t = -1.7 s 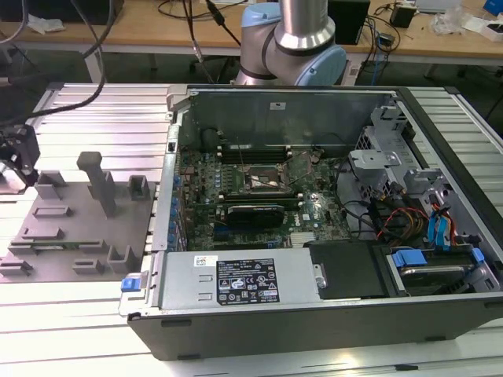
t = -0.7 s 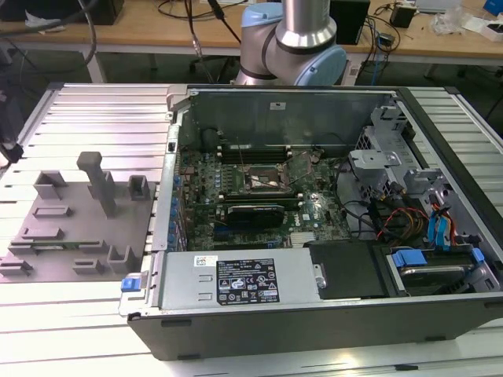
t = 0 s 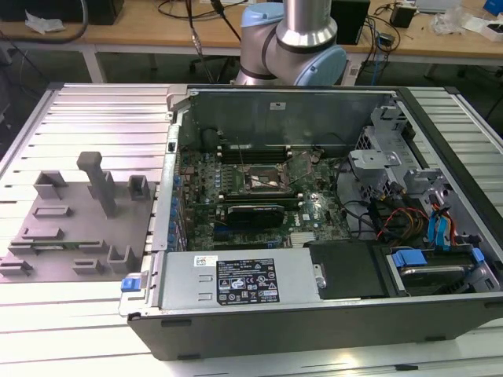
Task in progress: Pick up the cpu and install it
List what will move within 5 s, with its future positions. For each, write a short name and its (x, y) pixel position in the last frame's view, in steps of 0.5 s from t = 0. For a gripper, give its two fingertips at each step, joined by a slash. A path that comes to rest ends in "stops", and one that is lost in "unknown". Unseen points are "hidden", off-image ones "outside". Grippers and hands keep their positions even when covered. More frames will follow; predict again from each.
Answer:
square silver CPU: hidden hidden hidden hidden hidden (2, 125) (5, 125) (9, 124) (13, 123) (34, 123) (58, 123)
gripper: (2, 140)/outside outside outside (7, 128)/outside (14, 128)/outside (15, 128)/outside (14, 126)/outside (26, 126)/outside (40, 126)/(4, 125) (61, 126)/(25, 125) (81, 126)/(45, 125)

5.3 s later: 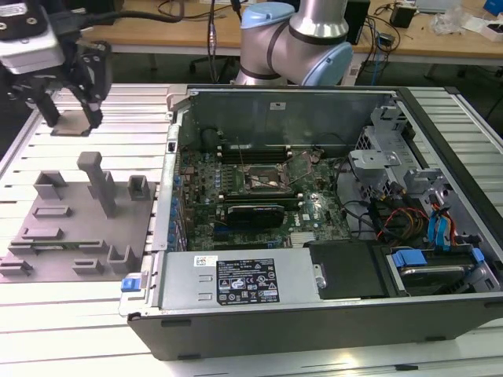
square silver CPU: (72, 123) (93, 123) (115, 123) (140, 123) (164, 123) (190, 123) (213, 123) (230, 123) (231, 125) (237, 130) (246, 135)
gripper: (95, 126)/(60, 125) (119, 126)/(84, 125) (143, 125)/(108, 125) (165, 125)/(130, 125) (188, 125)/(154, 125) (209, 125)/(175, 125) (230, 125)/(196, 125) (247, 125)/(213, 125) (248, 129)/(214, 128) (256, 136)/(224, 135) (267, 141)/(236, 140)

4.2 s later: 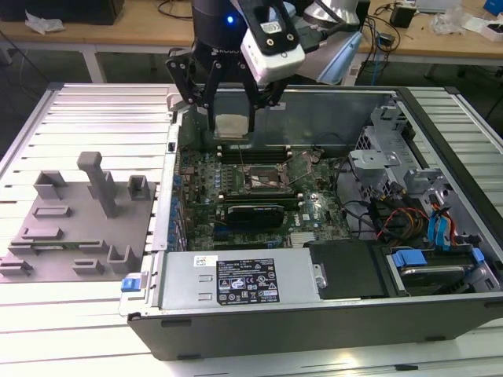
square silver CPU: (231, 126) (241, 132) (250, 137) (260, 143) (266, 145) (266, 145) (266, 147) stops
gripper: (250, 132)/(217, 131) (262, 139)/(230, 138) (269, 142)/(238, 141) (275, 146)/(245, 145) (280, 147)/(251, 146) (279, 147)/(251, 146) (278, 149)/(251, 148) stops

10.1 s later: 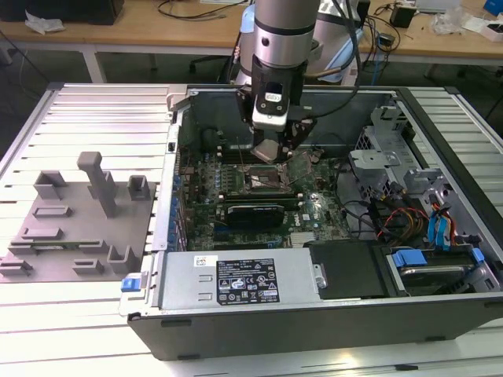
square silver CPU: (267, 150) (267, 150) (268, 151) (268, 151) (268, 151) (269, 151) (270, 152) (270, 153) (269, 155) (268, 159) (268, 160)
gripper: (279, 159)/(260, 147) (279, 160)/(261, 146) (278, 161)/(262, 146) (277, 162)/(264, 146) (276, 163)/(266, 146) (274, 164)/(268, 146) (273, 164)/(269, 147) (273, 165)/(269, 148) (272, 168)/(268, 150) (271, 172)/(268, 154) (271, 173)/(267, 155)

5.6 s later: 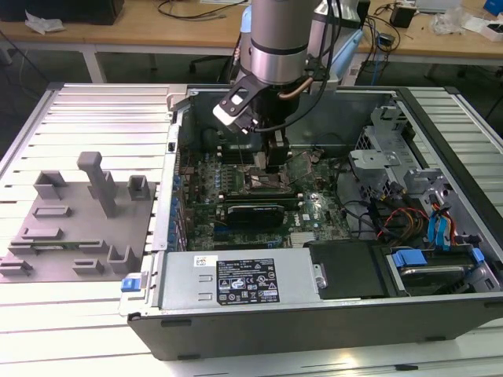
square silver CPU: (267, 160) (267, 161) (267, 162) (267, 163) (266, 164) (266, 166) (266, 167) (265, 169) (265, 170) stops
gripper: (270, 172)/(267, 155) (270, 173)/(266, 156) (270, 173)/(266, 156) (270, 174)/(266, 157) (269, 176)/(266, 159) (269, 177)/(266, 160) (269, 180)/(265, 163) (268, 181)/(265, 164) (267, 182)/(264, 165) (267, 184)/(263, 168) (265, 187)/(263, 171)

